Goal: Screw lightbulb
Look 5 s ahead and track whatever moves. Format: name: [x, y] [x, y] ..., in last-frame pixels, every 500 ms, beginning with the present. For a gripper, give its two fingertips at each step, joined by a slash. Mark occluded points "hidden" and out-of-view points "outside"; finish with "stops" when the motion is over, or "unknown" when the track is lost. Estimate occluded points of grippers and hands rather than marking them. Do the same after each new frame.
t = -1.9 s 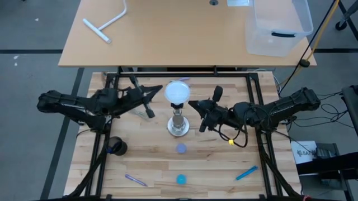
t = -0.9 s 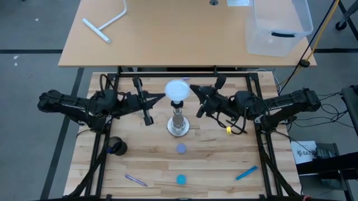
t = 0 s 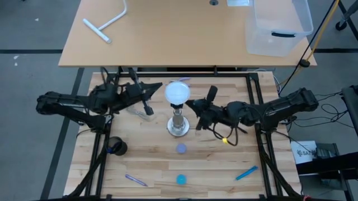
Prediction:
robot's left gripper: [162, 84]/[162, 84] [163, 97]/[163, 97] [165, 92]/[165, 92] [166, 84]/[166, 84] [163, 92]/[163, 92] [162, 99]/[162, 99] [163, 95]/[163, 95] [162, 82]/[162, 82] [158, 96]/[158, 96] [163, 98]/[163, 98] [163, 85]/[163, 85]
robot's right gripper: [185, 100]/[185, 100] [188, 85]/[188, 85] [188, 88]/[188, 88] [185, 104]/[185, 104] [187, 91]/[187, 91] [188, 85]/[188, 85] [186, 88]/[186, 88] [185, 100]/[185, 100] [187, 89]/[187, 89] [186, 87]/[186, 87] [184, 104]/[184, 104]

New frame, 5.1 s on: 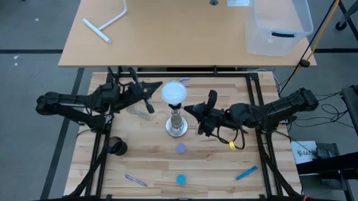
robot's left gripper: [161, 82]/[161, 82] [159, 93]/[159, 93] [164, 100]/[164, 100] [164, 91]/[164, 91] [163, 88]/[163, 88] [162, 97]/[162, 97] [163, 91]/[163, 91] [164, 84]/[164, 84] [163, 80]/[163, 80] [161, 96]/[161, 96] [165, 95]/[165, 95]
robot's right gripper: [184, 107]/[184, 107] [183, 93]/[183, 93] [184, 85]/[184, 85] [183, 94]/[183, 94] [184, 102]/[184, 102] [188, 83]/[188, 83] [189, 80]/[189, 80] [188, 84]/[188, 84] [186, 95]/[186, 95] [187, 89]/[187, 89] [187, 85]/[187, 85]

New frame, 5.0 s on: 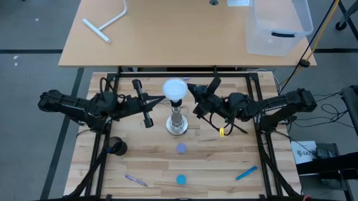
robot's left gripper: [165, 95]/[165, 95] [164, 91]/[164, 91] [163, 88]/[163, 88] [165, 104]/[165, 104] [164, 97]/[164, 97] [165, 89]/[165, 89] [164, 84]/[164, 84] [157, 87]/[157, 87] [157, 99]/[157, 99] [153, 103]/[153, 103] [164, 106]/[164, 106]
robot's right gripper: [187, 85]/[187, 85] [186, 94]/[186, 94] [185, 109]/[185, 109] [188, 96]/[188, 96] [189, 85]/[189, 85] [188, 87]/[188, 87] [187, 98]/[187, 98] [189, 93]/[189, 93] [187, 110]/[187, 110] [193, 106]/[193, 106] [187, 102]/[187, 101]

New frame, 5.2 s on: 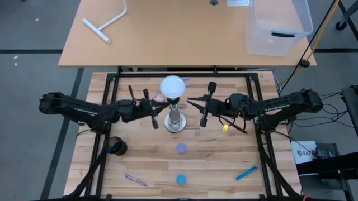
robot's left gripper: [168, 102]/[168, 103] [171, 99]/[173, 105] [170, 100]/[172, 107] [175, 99]/[176, 105] [176, 101]/[177, 104] [176, 100]/[177, 103] [176, 100]/[177, 103] [177, 103]/[177, 106] [177, 105]/[177, 108] [177, 103]/[177, 106] [175, 97]/[176, 100]
robot's right gripper: [187, 101]/[187, 99] [186, 103]/[189, 94] [186, 103]/[188, 94] [186, 100]/[189, 91] [186, 100]/[189, 91] [183, 101]/[185, 93] [170, 97]/[175, 86] [169, 99]/[170, 90] [170, 99]/[169, 90] [182, 100]/[182, 86] [173, 97]/[178, 86]

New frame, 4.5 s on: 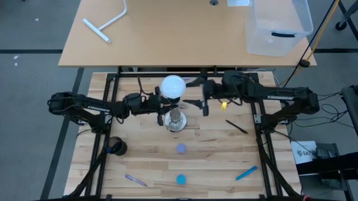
white light bulb: [173, 87] [171, 83] [169, 80] [167, 80] [167, 83] [168, 83] [169, 83] [167, 80] [167, 80] [166, 81] [168, 83]
robot's left gripper: [177, 103]/[177, 106] [175, 97]/[176, 100] [175, 96]/[176, 99] [175, 97]/[176, 100] [176, 101]/[177, 104] [177, 103]/[177, 106] [176, 99]/[176, 102] stops
robot's right gripper: [182, 100]/[182, 86] [173, 97]/[178, 86] [168, 91]/[175, 82] [168, 89]/[171, 83] [171, 91]/[173, 85] [173, 93]/[175, 86] [177, 100]/[182, 86] [167, 95]/[177, 84] [164, 89]/[173, 78] [162, 89]/[167, 78] [164, 91]/[166, 82]

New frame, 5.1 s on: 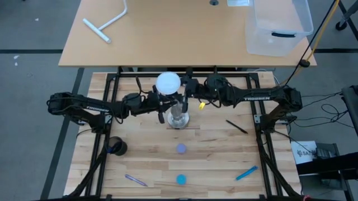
white light bulb: [168, 83] [172, 89] [172, 90] [172, 89] [171, 87] [171, 86] [170, 88] [172, 90] [174, 92] [174, 93] [172, 90]
robot's left gripper: [176, 100]/[176, 102] [177, 106]/[177, 109] [177, 107]/[177, 110] [177, 106]/[177, 109] [176, 102]/[177, 105] [176, 102]/[177, 105] [176, 102]/[177, 105] [176, 103]/[177, 106] stops
robot's right gripper: [165, 91]/[167, 83] [170, 98]/[168, 89] [173, 100]/[169, 88] [188, 99]/[186, 84] [174, 100]/[179, 86] [163, 94]/[170, 81] [163, 93]/[168, 85] [166, 97]/[168, 89] [169, 102]/[168, 94] [172, 105]/[169, 91] [192, 98]/[192, 80]

